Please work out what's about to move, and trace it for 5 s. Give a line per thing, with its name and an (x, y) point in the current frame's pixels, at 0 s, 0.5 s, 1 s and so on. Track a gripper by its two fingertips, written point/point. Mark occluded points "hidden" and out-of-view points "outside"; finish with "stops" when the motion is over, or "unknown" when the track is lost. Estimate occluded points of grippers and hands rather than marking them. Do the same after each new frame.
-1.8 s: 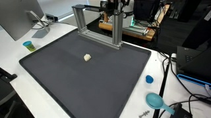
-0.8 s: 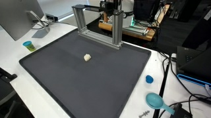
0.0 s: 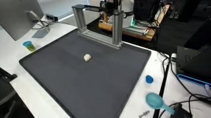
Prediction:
gripper: (105, 1)/(118, 4) outside outside outside outside outside/(111, 3) outside/(111, 2) (100, 0)/(111, 4) (98, 2)/(109, 3) outside/(110, 0) (100, 0)/(111, 1)

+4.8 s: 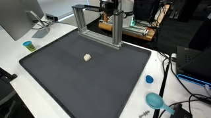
gripper: (100, 0)/(112, 1) (98, 1)/(109, 2) (99, 5)/(108, 7) (101, 6)/(108, 7) (102, 5)/(108, 7) (101, 2)/(109, 4) (101, 3)/(109, 4) (100, 2)/(110, 4) (101, 3)/(109, 5) stops

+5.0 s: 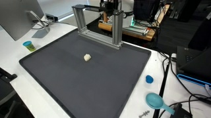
wooden roller with black grip block: (106, 18) (106, 18) (106, 18) (106, 18) (91, 10) (83, 10) (83, 16) (80, 28) (79, 36) (82, 39) (83, 43)
gripper: (102, 4)/(108, 6) (102, 4)/(108, 6) (102, 5)/(109, 6) (102, 5)/(108, 6) outside outside outside (75, 13)/(80, 16) (71, 20)/(76, 24) (79, 27)/(83, 30) (79, 31)/(84, 34)

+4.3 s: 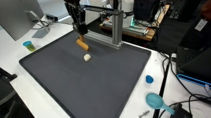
wooden roller with black grip block: (82, 38) (82, 42) (83, 45) (84, 48) (83, 49) (83, 50) (79, 53) (76, 55) (75, 50) (78, 45) (84, 49)
gripper: (76, 25)/(81, 28) (79, 28)/(83, 31) (80, 35)/(84, 38) (79, 37)/(83, 41) (78, 38)/(82, 42) (78, 39)/(82, 42) (77, 40)/(80, 43) (73, 44)/(76, 48) (66, 32)/(70, 35) (76, 36)/(81, 39) (78, 37)/(83, 40)

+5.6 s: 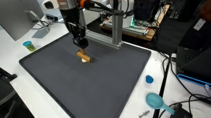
wooden roller with black grip block: (82, 50) (81, 52) (81, 51) (86, 48) (91, 43) (94, 34) (104, 32) (105, 37) (94, 31) (82, 31) (84, 30)
gripper: (77, 39)/(82, 42) (74, 41)/(79, 44) (75, 39)/(79, 42) (78, 38)/(82, 41) (82, 37)/(87, 40) (89, 23)/(96, 24) (99, 22)/(107, 23) (101, 29)/(108, 29) (90, 22)/(98, 19) (74, 21)/(82, 18) (78, 21)/(84, 17)

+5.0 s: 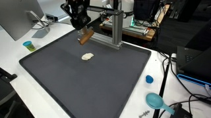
wooden roller with black grip block: (84, 30) (92, 34) (93, 35) (88, 40) (85, 44) (84, 46) (85, 48) (90, 50) (89, 48) (87, 47) (87, 48)
gripper: (78, 21)/(84, 17) (86, 27)/(91, 23) (88, 28)/(93, 23) (82, 33)/(88, 30) (81, 36)/(87, 33) (79, 39)/(85, 36) (81, 40)/(87, 37) (86, 43)/(91, 40) (85, 42)/(90, 38) (81, 39)/(87, 36) (82, 41)/(88, 38)

